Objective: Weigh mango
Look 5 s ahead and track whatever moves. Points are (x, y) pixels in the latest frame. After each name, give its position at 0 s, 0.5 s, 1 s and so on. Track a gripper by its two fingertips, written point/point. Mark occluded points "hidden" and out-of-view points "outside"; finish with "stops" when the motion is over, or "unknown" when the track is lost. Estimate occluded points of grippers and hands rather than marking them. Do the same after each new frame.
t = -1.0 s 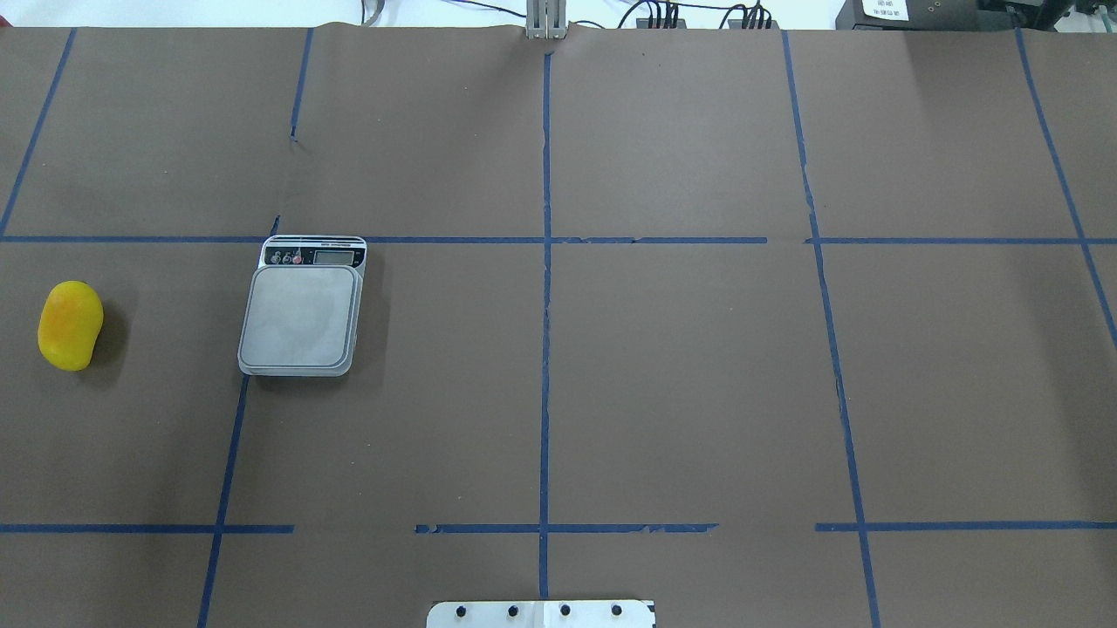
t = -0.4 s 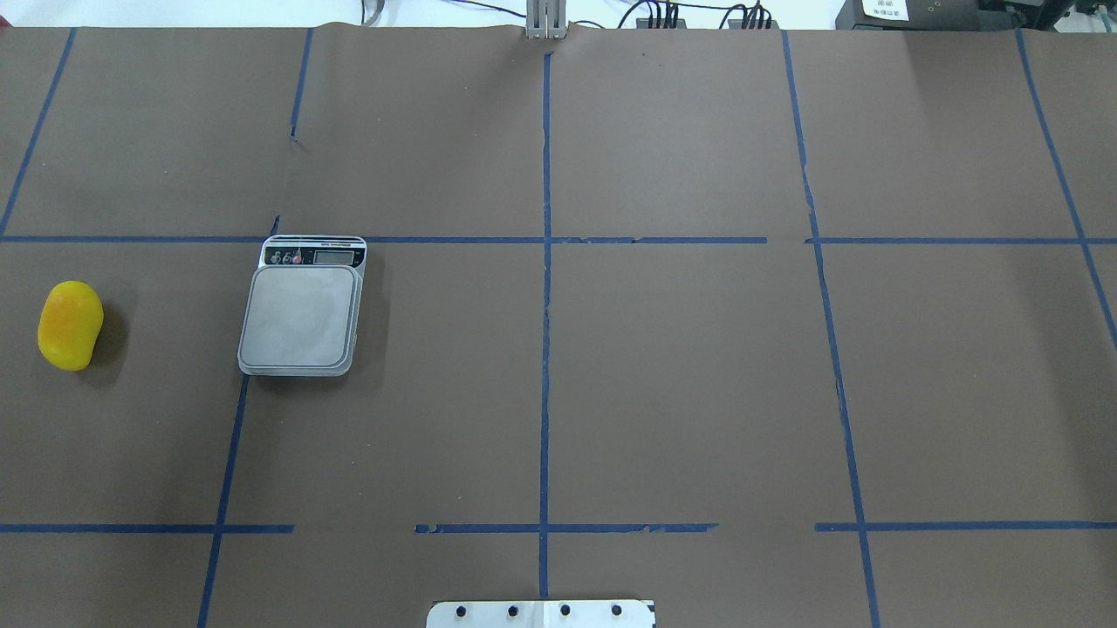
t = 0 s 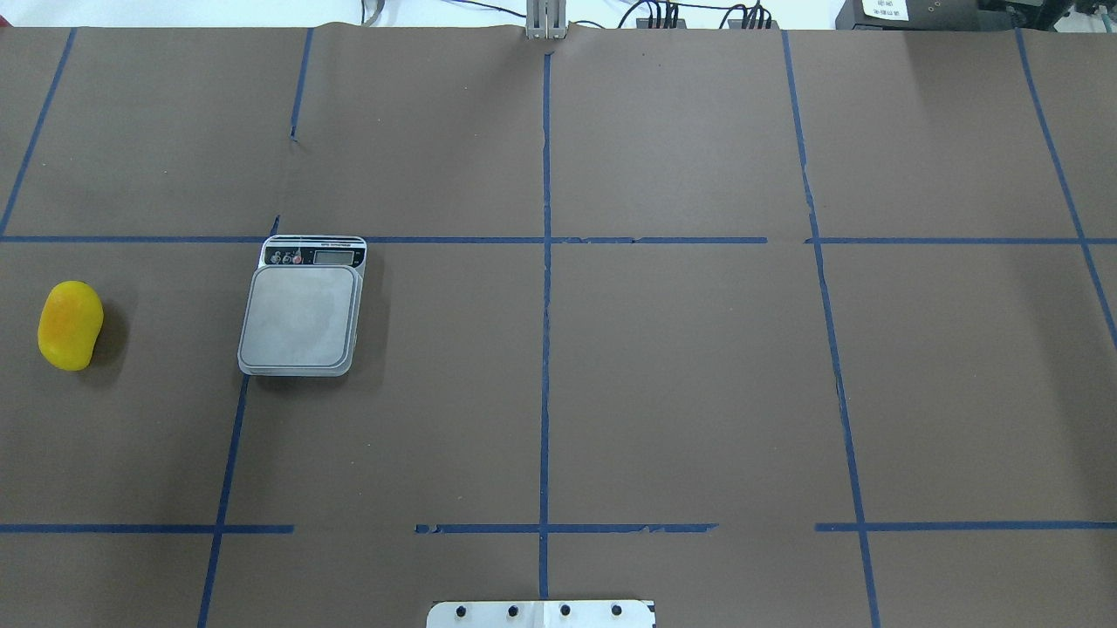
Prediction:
yellow mango: (70, 324) (70, 324) (70, 324) (70, 325) (76, 323) (108, 307) (225, 274) (293, 303) stops
robot's left gripper: outside outside outside/(21, 278) (34, 301)/(95, 304) (44, 318)/(102, 320) (82, 302)/(122, 303) (206, 273)/(244, 270) (279, 304)/(318, 301) (261, 290)/(318, 285) (113, 248)/(176, 251) outside

